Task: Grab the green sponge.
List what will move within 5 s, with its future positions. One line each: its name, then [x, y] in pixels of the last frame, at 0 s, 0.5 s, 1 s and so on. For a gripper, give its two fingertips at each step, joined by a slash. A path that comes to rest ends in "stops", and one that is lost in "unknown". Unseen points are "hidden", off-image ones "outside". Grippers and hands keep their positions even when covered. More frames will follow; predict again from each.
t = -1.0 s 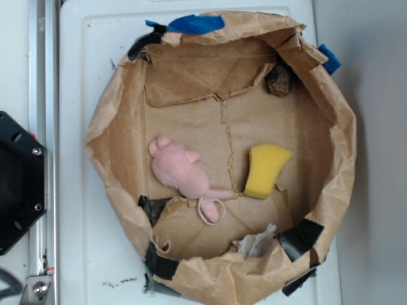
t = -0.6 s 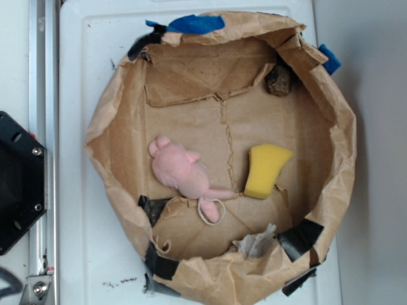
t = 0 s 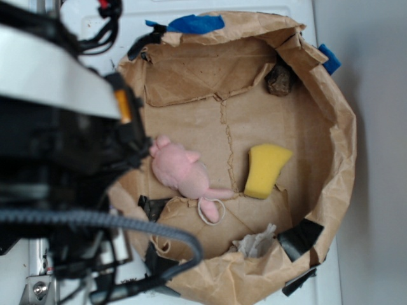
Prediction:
robot's right gripper: [91, 139]/[108, 238] [72, 175]/[126, 252] [71, 177]/[126, 254] [153, 136]/[207, 190] [210, 117]/[261, 162] [226, 125]/[277, 165] [230, 144]/[279, 184] [232, 147]/[281, 187] [230, 153]/[277, 194] [221, 191]/[263, 236] [221, 192]/[263, 234]

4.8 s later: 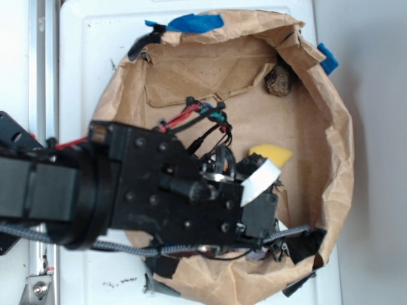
yellow sponge: [265, 170] [265, 170] [265, 170] [265, 170] [265, 170] [265, 170] [265, 170] [265, 170] [265, 170] [264, 173] [258, 174]
pink plush bunny: hidden [176, 177] [165, 180] hidden hidden [165, 180] stops
robot's right gripper: [222, 192]/[265, 235] [208, 187]/[252, 227] [188, 192]/[234, 229] [187, 193]/[235, 231] [193, 189]/[243, 225] [218, 163]/[269, 197] [252, 142]/[301, 174] [264, 140]/[310, 174] [260, 145]/[304, 180] [253, 160]/[293, 197] [249, 169]/[278, 195]

